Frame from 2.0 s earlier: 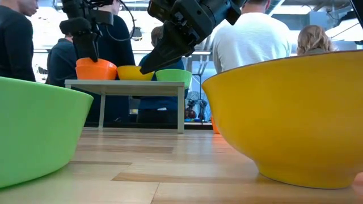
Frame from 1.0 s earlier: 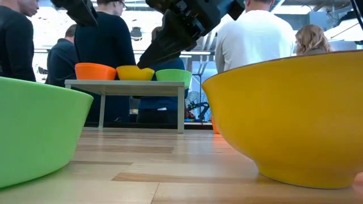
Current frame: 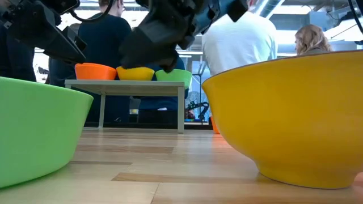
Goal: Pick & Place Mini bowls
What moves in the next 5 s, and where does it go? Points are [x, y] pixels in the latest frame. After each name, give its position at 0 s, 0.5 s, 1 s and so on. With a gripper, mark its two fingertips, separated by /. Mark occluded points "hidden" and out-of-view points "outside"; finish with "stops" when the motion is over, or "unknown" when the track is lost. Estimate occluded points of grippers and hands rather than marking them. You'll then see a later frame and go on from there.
green plastic bowl: [30, 130] [30, 130] [30, 130] [30, 130] [30, 130] [24, 95] [28, 85] [88, 42] [124, 83] [139, 85] [147, 81]
robot's left gripper: [84, 54]/[78, 49] [85, 53]/[78, 49] [85, 52]/[79, 47] [81, 34]/[73, 27] [50, 49]/[37, 34] [29, 109]/[15, 98] [32, 112]/[31, 111] [117, 50]/[117, 50] [135, 88]/[134, 88] [147, 84]/[147, 84] [150, 78]/[151, 77]
robot's right gripper: [121, 49]/[122, 61] [83, 59]/[91, 82] [82, 78]/[93, 95] [93, 85]/[102, 99] [162, 41]/[163, 52] [179, 23]/[176, 33] [178, 30]/[173, 36] [176, 0]/[166, 7] [148, 35]/[142, 35] [160, 72]/[155, 71] [163, 75]/[159, 74]

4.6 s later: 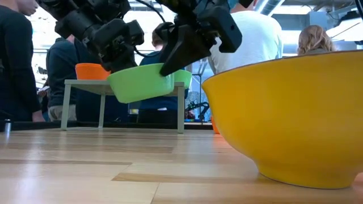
green plastic bowl: [141, 83] [148, 80] [161, 80] [192, 79] [200, 45] [177, 58] [174, 67] [175, 70] [177, 73] [178, 76] [178, 76]
robot's left gripper: [148, 81]/[148, 81] [152, 76]/[152, 75] [156, 71]/[156, 65] [153, 59]/[151, 55] outside [129, 10]/[129, 10] [128, 18]/[128, 18] stops
robot's right gripper: [162, 74]/[156, 72] [164, 77]/[163, 76] [168, 78]/[167, 78] [203, 71]/[203, 71] [192, 43]/[192, 43] [171, 55]/[171, 55] [170, 65]/[170, 65] [172, 67]/[172, 67] [165, 55]/[166, 55] [172, 3]/[172, 7] [209, 24]/[209, 29]

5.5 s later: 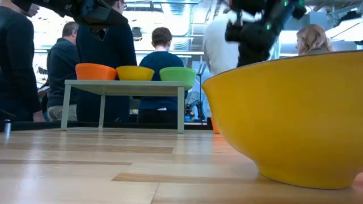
orange plastic bowl: [229, 124] [229, 124] [229, 124] [223, 116] [208, 96] [181, 57] [182, 61] [179, 61] [166, 62] [140, 71] [108, 43]
robot's left gripper: [128, 19]/[128, 19] [129, 19]/[128, 17] [129, 20]/[128, 16] [129, 20]/[128, 16] [120, 6]/[116, 0] [141, 17]/[135, 14] [161, 26]/[157, 24] [161, 45]/[156, 43] [155, 42]/[155, 42] [118, 66]/[118, 66] [106, 21]/[105, 21]
robot's right gripper: [231, 82]/[232, 85] [223, 108]/[225, 108] [225, 125]/[228, 124] [229, 126]/[229, 126] [210, 91]/[210, 91] [186, 42]/[186, 43] [187, 45]/[187, 45] [185, 47]/[185, 48] [169, 34]/[167, 38] [174, 39]/[171, 45] [171, 37]/[169, 43]

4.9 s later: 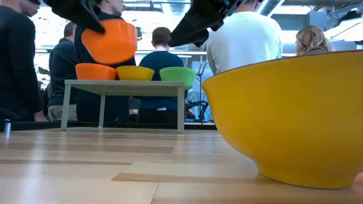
orange plastic bowl: [109, 41] [104, 51] [98, 60] [96, 66] [97, 68] [97, 70] stops
robot's left gripper: [106, 29]/[105, 29] [101, 31]/[101, 31] [98, 49]/[98, 50] [101, 66]/[101, 66] [103, 60]/[103, 60] [108, 53]/[108, 54] [116, 26]/[113, 22] [114, 30]/[108, 25] [114, 35]/[108, 30] stops
robot's right gripper: [172, 37]/[170, 44] [171, 37]/[169, 43] [171, 37]/[169, 43] [171, 38]/[169, 43] [171, 38]/[169, 43] [171, 38]/[169, 43] [167, 33]/[166, 39] [167, 29]/[166, 36] [194, 69]/[194, 72] [228, 95]/[231, 96] [269, 97]/[277, 96]

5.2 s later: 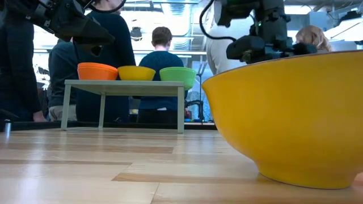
robot's left gripper: [114, 35]/[108, 30] [114, 35]/[108, 30] [114, 35]/[108, 29] [114, 35]/[108, 29] [114, 35]/[108, 29] [114, 35]/[108, 29] [114, 34]/[108, 29] [106, 22]/[97, 14] outside [157, 18]/[151, 12] [160, 35]/[153, 29]
robot's right gripper: [272, 95]/[281, 95] [292, 110]/[301, 108] [281, 116]/[288, 115] [287, 115]/[292, 114] [285, 115]/[290, 114] [300, 131]/[303, 129] [301, 124]/[301, 123] [247, 89]/[247, 89] [180, 51]/[180, 51] [183, 55]/[182, 55] [184, 55]/[183, 56]

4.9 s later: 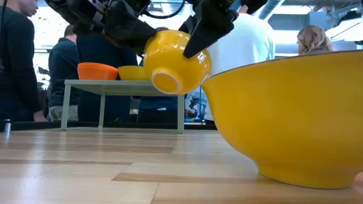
glossy yellow bowl: [177, 62] [170, 52] [165, 50] [155, 51] [121, 31] [127, 29] [135, 52] [136, 62] [136, 67] stops
robot's left gripper: [161, 36]/[154, 29] [157, 32]/[150, 25] [152, 31]/[151, 30] [139, 31]/[138, 29] [103, 18]/[102, 18] [130, 16]/[130, 16] [138, 49]/[138, 49] [139, 57]/[139, 57] [138, 64]/[138, 64] [139, 63]/[139, 63] [140, 59]/[139, 59]
robot's right gripper: [184, 56]/[183, 57] [179, 44]/[178, 45] [179, 33]/[176, 36] [178, 17]/[170, 27] [178, 17]/[171, 29] [169, 19]/[164, 30] [168, 23]/[164, 32] stops

